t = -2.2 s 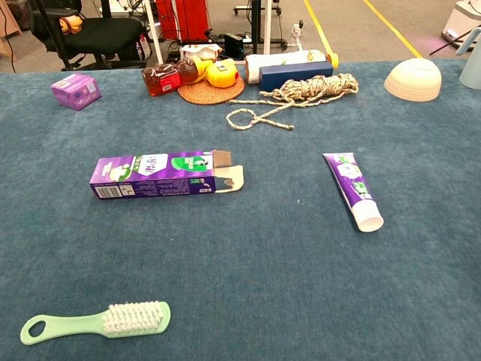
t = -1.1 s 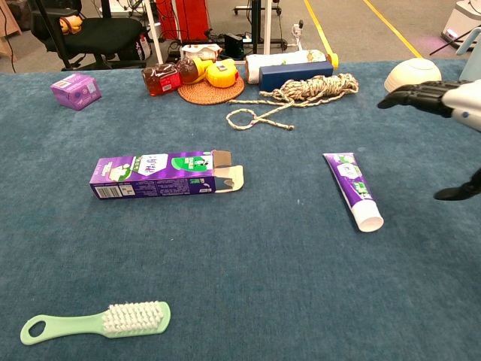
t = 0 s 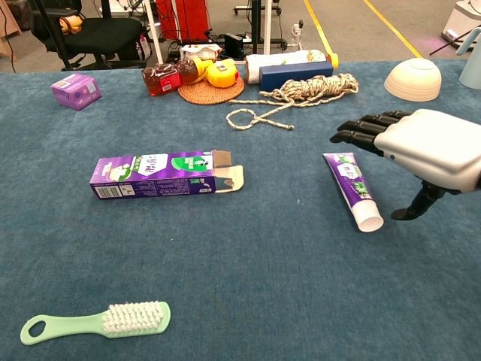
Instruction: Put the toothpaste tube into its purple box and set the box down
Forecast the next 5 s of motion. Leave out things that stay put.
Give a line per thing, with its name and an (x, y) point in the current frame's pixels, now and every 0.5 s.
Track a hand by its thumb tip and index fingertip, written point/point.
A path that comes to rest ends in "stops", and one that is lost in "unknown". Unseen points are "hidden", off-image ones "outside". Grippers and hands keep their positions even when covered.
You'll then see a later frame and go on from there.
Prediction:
purple toothpaste tube: (353, 191) (343, 188) (336, 182) (337, 179) (337, 179) (337, 179) (336, 177) (336, 170) (340, 158) (355, 132) (374, 125)
right robot hand: (392, 216)/(331, 140) (346, 222)/(286, 146) (304, 193)/(251, 119) (305, 178)/(258, 105) (323, 184)/(284, 119) (341, 195)/(313, 147) (338, 195)/(316, 157) (334, 180)/(322, 157) (337, 168)/(325, 145) (352, 142)/(339, 118) (370, 136)/(355, 111)

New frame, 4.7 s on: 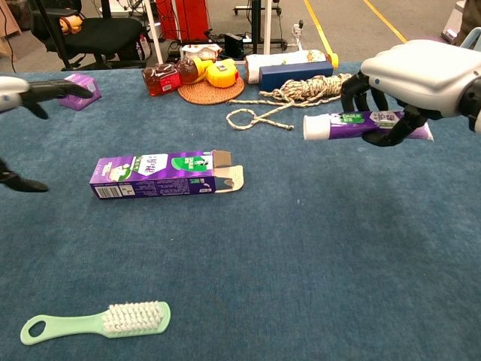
purple toothpaste tube: (367, 126) (378, 125) (386, 126) (387, 126) (382, 120) (375, 98) (380, 91) (374, 95) (375, 98) (371, 102) (369, 104)
purple toothpaste box: (159, 175) (159, 175) (159, 175) (159, 175) (160, 154) (174, 126) (186, 114) (191, 117) (206, 119) (221, 120) (230, 121)
left robot hand: (47, 188)/(92, 95) (113, 191)/(150, 113) (145, 197)/(179, 134) (155, 201)/(178, 151) (158, 177)/(175, 131) (168, 151)/(192, 100) (180, 141)/(205, 89) (185, 143)/(209, 91) (198, 146)/(223, 93) (212, 148)/(238, 94) (222, 148)/(248, 94)
right robot hand: (363, 137)/(349, 112) (374, 135)/(360, 111) (381, 137)/(368, 113) (383, 137)/(370, 113) (377, 131)/(364, 106) (371, 109)/(357, 81) (376, 103)/(363, 74) (370, 107)/(356, 78) (370, 110)/(357, 80) (366, 114)/(353, 84) (365, 117)/(350, 87)

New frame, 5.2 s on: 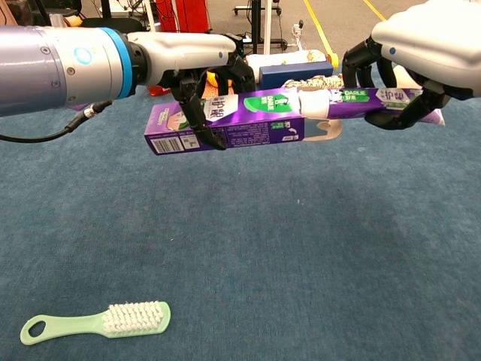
purple toothpaste tube: (370, 105) (364, 111) (368, 112) (367, 105) (361, 101) (349, 97) (331, 93) (314, 83) (316, 89) (333, 129) (346, 80)
purple toothpaste box: (232, 121) (243, 118) (238, 111) (238, 119) (240, 122) (244, 122) (248, 122) (246, 118) (248, 115) (253, 117) (268, 93)
left robot hand: (224, 148)/(250, 94) (234, 147)/(259, 91) (228, 139)/(254, 85) (228, 145)/(254, 92) (232, 148)/(256, 94) (236, 151)/(259, 95) (239, 152)/(262, 93) (242, 147)/(265, 83) (245, 144)/(265, 81) (249, 141)/(266, 89) (264, 123)/(271, 71)
right robot hand: (365, 117)/(350, 88) (360, 125)/(343, 91) (365, 126)/(346, 95) (362, 122)/(341, 94) (365, 114)/(340, 90) (354, 110)/(327, 88) (336, 107)/(307, 85) (322, 98)/(283, 68) (322, 79)/(261, 33) (347, 57)/(289, 0) outside

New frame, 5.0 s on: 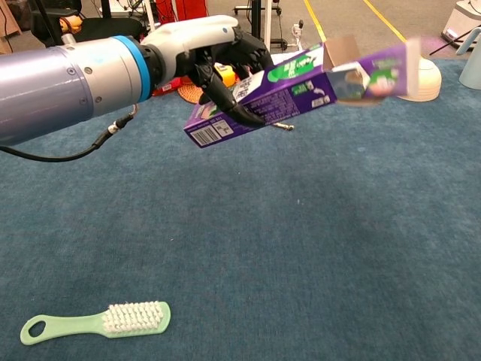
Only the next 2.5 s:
purple toothpaste tube: (346, 80) (241, 80) (217, 85) (201, 123) (221, 162) (221, 162)
purple toothpaste box: (268, 93) (238, 72) (215, 75) (204, 119) (221, 162) (221, 162)
left robot hand: (264, 123)/(271, 71) (247, 94)/(221, 59) (217, 110)/(208, 61) (190, 133)/(221, 69) (175, 134)/(215, 52) (126, 114)/(162, 20)
right robot hand: outside outside outside (477, 135)/(449, 56) (475, 99)/(446, 17) (479, 90)/(458, 10)

